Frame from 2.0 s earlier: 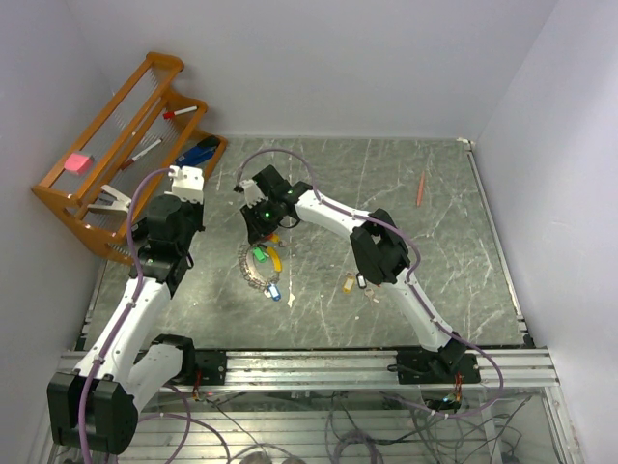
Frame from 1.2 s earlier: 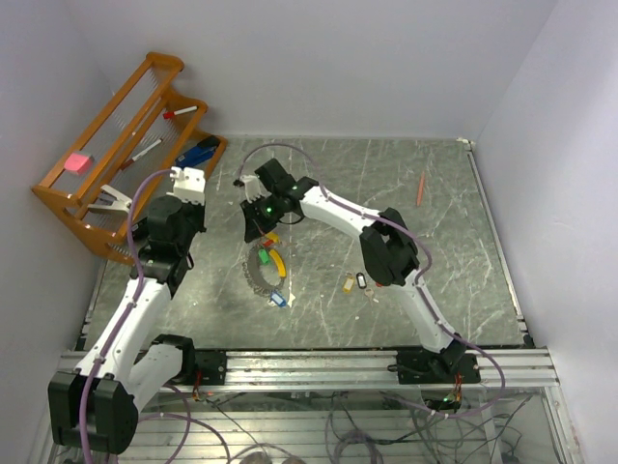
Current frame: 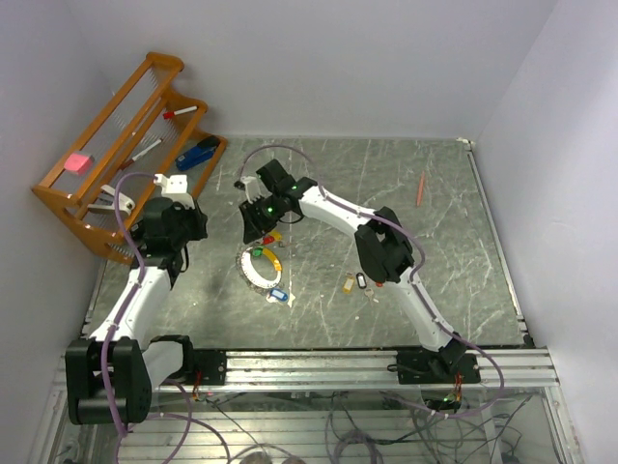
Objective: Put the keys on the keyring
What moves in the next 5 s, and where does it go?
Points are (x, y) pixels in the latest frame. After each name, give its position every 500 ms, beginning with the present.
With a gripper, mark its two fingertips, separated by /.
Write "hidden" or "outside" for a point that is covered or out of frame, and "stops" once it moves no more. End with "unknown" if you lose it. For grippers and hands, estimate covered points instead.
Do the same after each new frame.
large metal keyring with yellow handle: (261, 268) (261, 268) (261, 268) (259, 263) (244, 236) (251, 232) (242, 225) (250, 216) stops
robot's left gripper: (201, 216)/(205, 216) (201, 217)/(205, 217) (201, 218)/(205, 218) (201, 218)/(205, 218) (214, 202)/(218, 202) (230, 190)/(237, 191) (231, 192)/(246, 197) (234, 195)/(250, 206) (239, 194)/(253, 209) (241, 193)/(254, 207) (245, 195)/(254, 207)
robot's right gripper: (245, 242)/(250, 239) (242, 246)/(246, 242) (241, 252)/(245, 249) (244, 252)/(245, 251) (240, 214)/(241, 213) (240, 207)/(240, 207) (242, 204)/(243, 203) (247, 197)/(247, 197) (243, 194)/(243, 194) stops

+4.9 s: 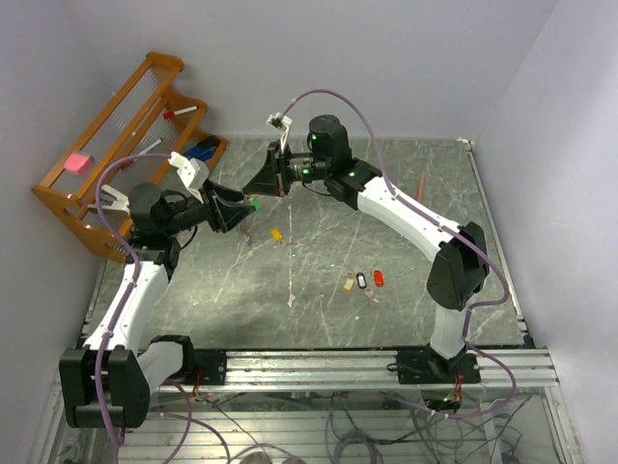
large metal keyring with yellow handle: (246, 215) (244, 214) (246, 215) (248, 217) (250, 217) (253, 215) (249, 214) (249, 214) (258, 220) (269, 227) (269, 236)
robot's left gripper: (245, 195)/(254, 207) (247, 199)/(252, 205) (246, 198)/(252, 206) (246, 194)/(253, 203) (246, 189)/(253, 200) (250, 192)/(255, 200) (254, 197)/(254, 198) (257, 204)/(257, 205) (260, 212)/(260, 213) (271, 225)/(271, 227) (276, 235)/(276, 237)
robot's right gripper: (244, 190)/(244, 189) (246, 191)/(246, 191) (247, 194)/(247, 193) (247, 193)/(247, 193) (247, 192)/(247, 191) (244, 193)/(245, 192) (244, 193)/(245, 193) (248, 198)/(249, 197) (252, 206)/(252, 205) (265, 219)/(265, 218) (272, 229)/(272, 228)

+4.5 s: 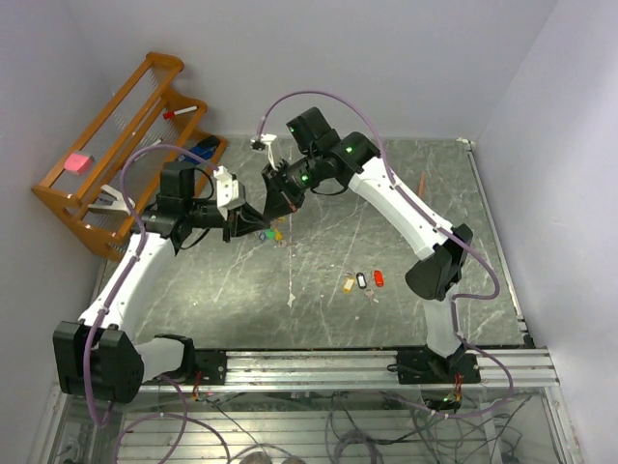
large metal keyring with yellow handle: (269, 226) (269, 236) (269, 245) (273, 251) (275, 245) (259, 231) (247, 216) (243, 209) (241, 203) (238, 200) (225, 199)
robot's left gripper: (270, 224)/(271, 226) (276, 234)/(276, 235) (276, 240)/(276, 242) (278, 248)/(278, 249) (283, 236)/(283, 237) (262, 230)/(263, 231) (254, 224)/(254, 224) (253, 226)/(253, 227) (251, 219)/(252, 220) (250, 218)/(250, 218) (238, 214)/(238, 214)
robot's right gripper: (264, 218)/(264, 217) (272, 228)/(272, 227) (274, 234)/(274, 233) (304, 186)/(314, 173) (307, 195)/(320, 180) (310, 210)/(322, 202) (309, 212)/(320, 206) (309, 213)/(319, 206) (309, 213)/(319, 207) (309, 215)/(318, 209) (289, 237)/(298, 233)

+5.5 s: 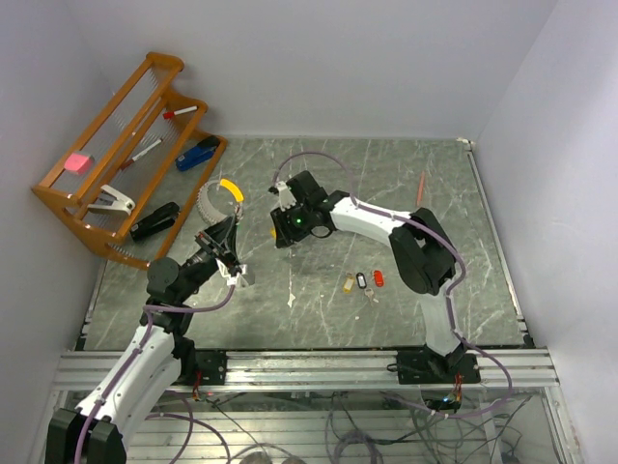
large metal keyring with yellow handle: (220, 202) (219, 202) (219, 203) (225, 208) (231, 213) (241, 218) (240, 218) (234, 212) (228, 198) (226, 193) (226, 193)
key with yellow tag: (278, 238) (278, 238) (278, 238) (292, 206) (305, 174) (288, 168) (278, 184) (274, 204) (262, 218) (256, 220) (253, 219)
robot's left gripper: (235, 215)/(235, 216) (234, 215)/(234, 216) (234, 216)/(235, 216) (234, 216)/(235, 216) (241, 224)/(241, 224) (250, 229)/(251, 230) (251, 230)/(251, 230) (248, 224)/(248, 225) (243, 213)/(243, 213) stops
robot's right gripper: (278, 245)/(285, 241) (278, 239)/(284, 236) (277, 241)/(282, 238) (279, 240)/(280, 240) (308, 174)/(309, 174) (288, 159)/(289, 159) (266, 168)/(267, 167) (275, 192)/(275, 192) (259, 214)/(259, 213) (254, 210)/(254, 209) (252, 210)/(252, 209)

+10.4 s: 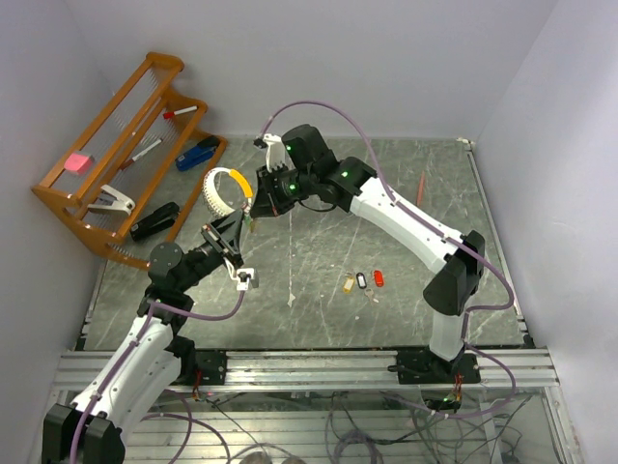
key with yellow tag: (252, 223) (251, 221) (250, 224) (250, 224) (250, 225) (249, 228) (249, 229) (246, 228) (244, 230) stops
robot's left gripper: (242, 211)/(242, 212) (243, 212)/(243, 212) (243, 212)/(243, 213) (243, 212)/(243, 213) (243, 213)/(243, 213) (243, 214)/(243, 215) (242, 213)/(242, 213) (241, 211)/(241, 212) (240, 210)/(240, 210) (237, 205)/(237, 205) (236, 199)/(236, 199)
robot's right gripper: (251, 215)/(252, 214) (250, 212)/(250, 211) (248, 215)/(249, 215) (249, 215)/(250, 215) (250, 216)/(250, 216) (247, 219)/(247, 218) (245, 218)/(246, 217) (241, 219)/(241, 218) (240, 219)/(241, 219) (236, 220)/(240, 218) (237, 214)/(242, 212)

